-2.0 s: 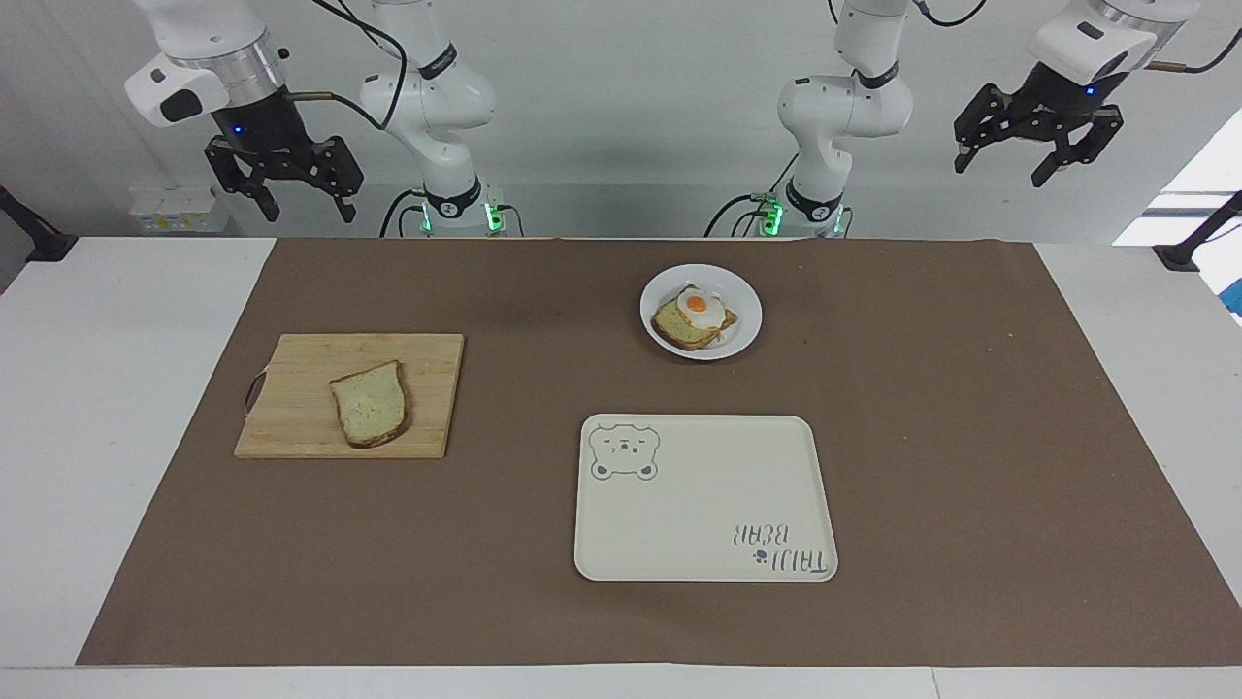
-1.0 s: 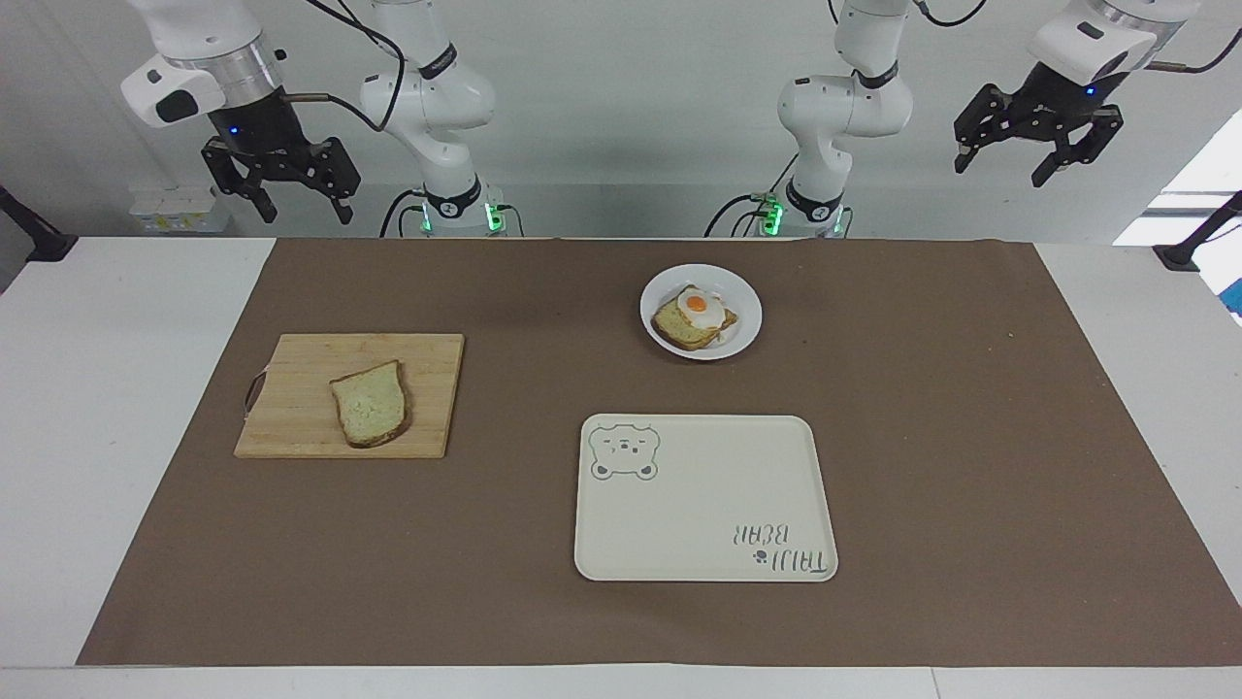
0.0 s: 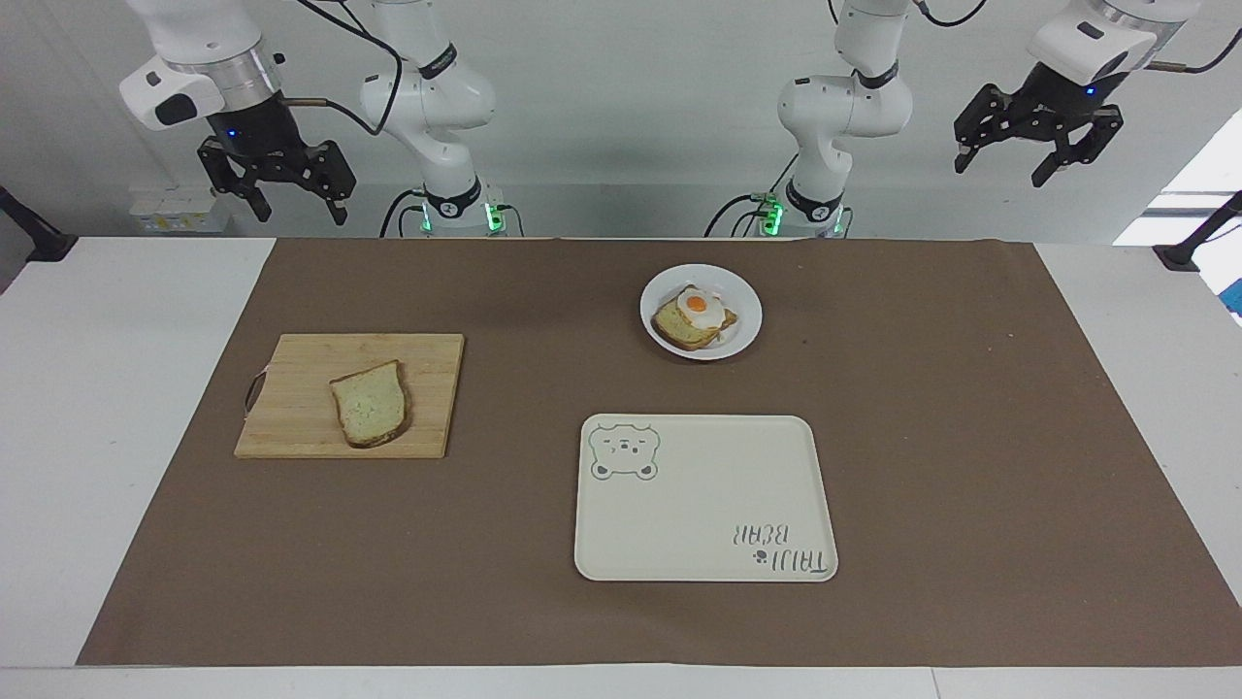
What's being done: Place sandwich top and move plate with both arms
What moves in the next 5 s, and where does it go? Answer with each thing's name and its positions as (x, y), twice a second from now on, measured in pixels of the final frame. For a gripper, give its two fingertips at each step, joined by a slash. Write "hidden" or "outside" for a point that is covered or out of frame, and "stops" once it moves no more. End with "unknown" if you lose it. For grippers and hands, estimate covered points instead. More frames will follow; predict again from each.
robot's right gripper: (268, 216)/(339, 220) (270, 214)/(340, 218) (267, 229)/(339, 228) (261, 267)/(333, 256) (248, 325)/(319, 305) (271, 394)/(336, 368) (306, 425)/(362, 395) (319, 437)/(366, 403) (328, 428)/(369, 397) (347, 417)/(358, 410) (349, 414)/(353, 412)

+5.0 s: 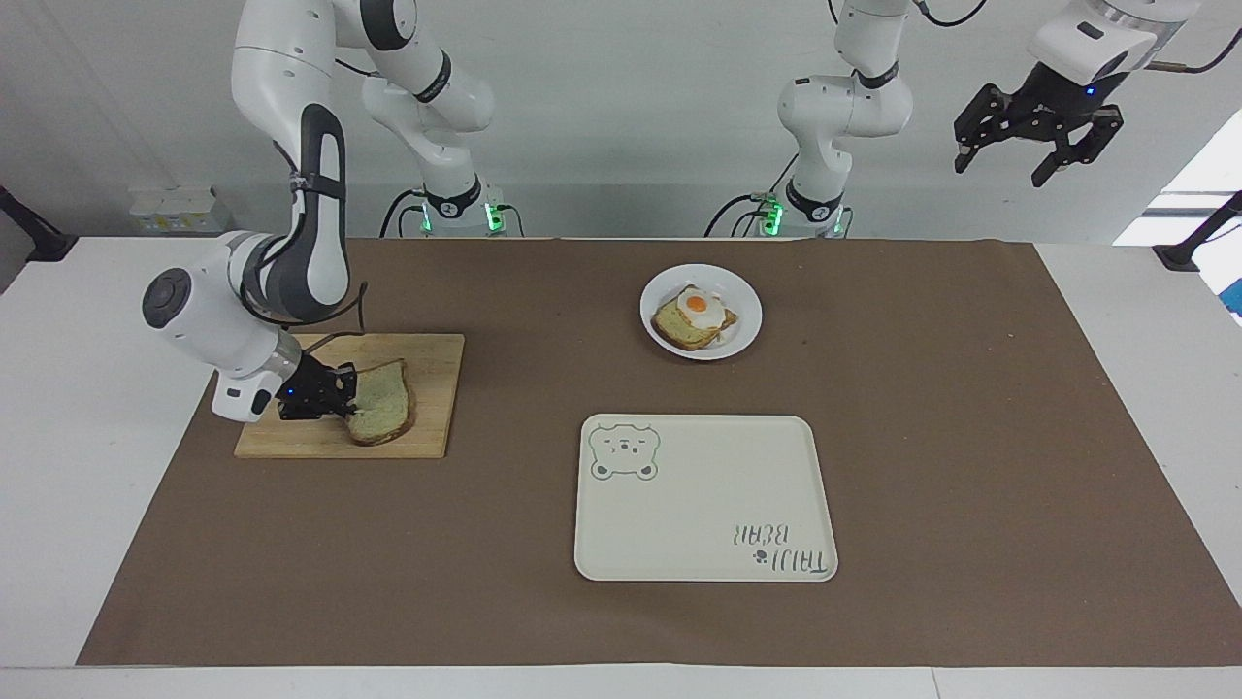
plain bread slice: (376, 402) (368, 395) (367, 370) (403, 338) (487, 326) (561, 308) (635, 295) (688, 300) (714, 308) stops
robot's right gripper: (348, 414)/(352, 412) (337, 408)/(342, 405) (331, 369)/(336, 367) (365, 335)/(370, 333) (458, 328)/(463, 326) (528, 311)/(533, 309) (602, 294)/(606, 292) (667, 294)/(672, 292) (689, 306)/(694, 304) (689, 312)/(693, 311) (682, 314)/(686, 313)

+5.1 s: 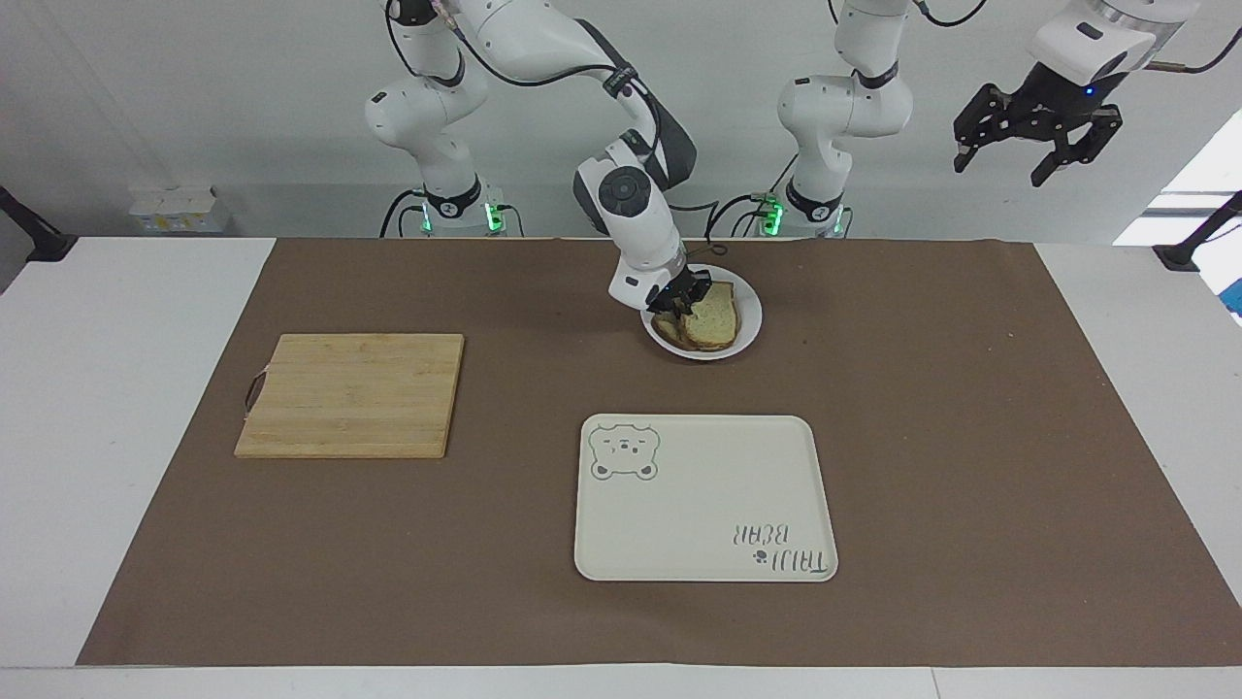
robot's left gripper: (963, 167)/(1034, 179) (956, 159)/(1026, 172) (945, 155)/(1014, 170) (901, 156)/(966, 178) (853, 229)/(906, 253) (810, 278)/(849, 296) (777, 295)/(804, 313) (768, 303)/(784, 314) (750, 304)/(766, 315) (745, 309)/(750, 312) (747, 311)/(748, 312)
robot's right gripper: (679, 316)/(688, 313) (653, 325)/(700, 310) (585, 345)/(640, 332) (526, 347)/(585, 338) (447, 316)/(508, 312) (384, 307)/(445, 304) (346, 307)/(410, 305) (313, 294)/(382, 294) (272, 257)/(343, 259) (273, 231)/(344, 231) (278, 235)/(350, 233)

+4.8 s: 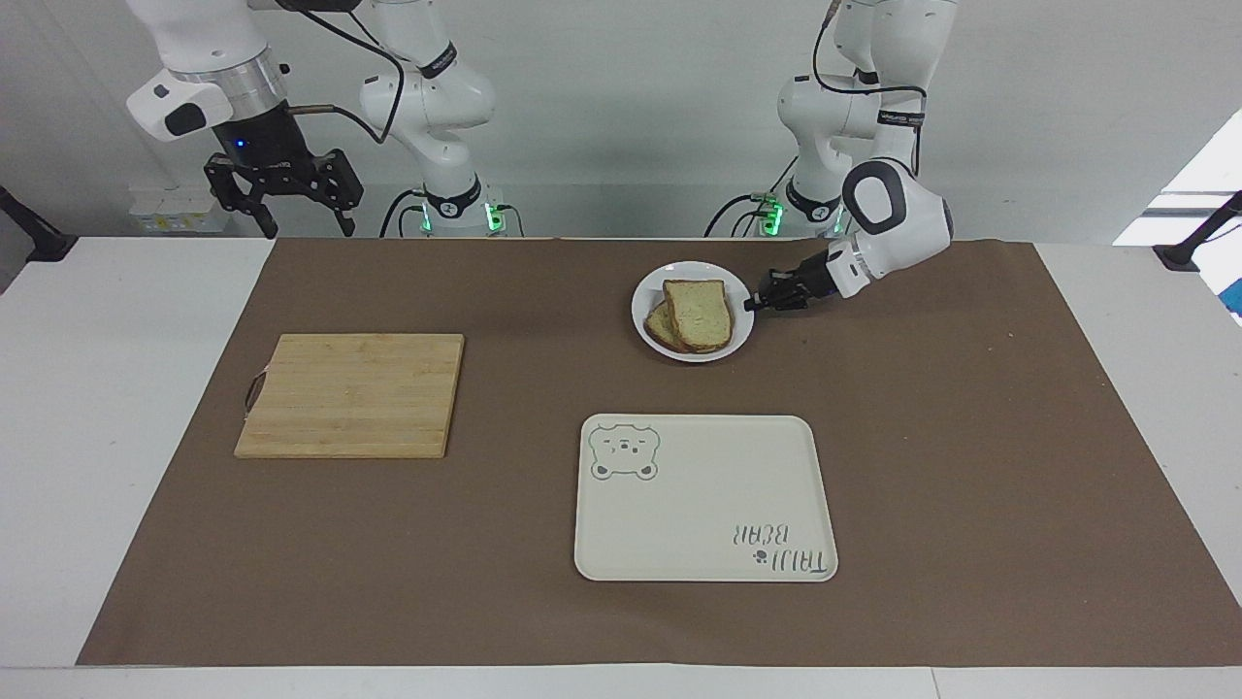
plain bread slice: (699, 315) (720, 338) (742, 367) (744, 421) (721, 461) (703, 475) (697, 484) stops
round white plate: (693, 311) (716, 333) (734, 361) (738, 417) (717, 459) (698, 472) (689, 479) stops
bread slice with egg topping: (685, 322) (709, 348) (728, 379) (732, 435) (712, 476) (694, 489) (686, 496) stops
robot's left gripper: (746, 310)/(747, 311) (771, 322)/(772, 323) (796, 348)/(796, 349) (807, 401)/(807, 402) (776, 445)/(777, 445) (752, 457)/(754, 458) (749, 445)/(782, 459) (792, 414)/(844, 438) (895, 322)/(961, 345) (950, 231)/(1023, 251) (978, 204)/(1054, 220)

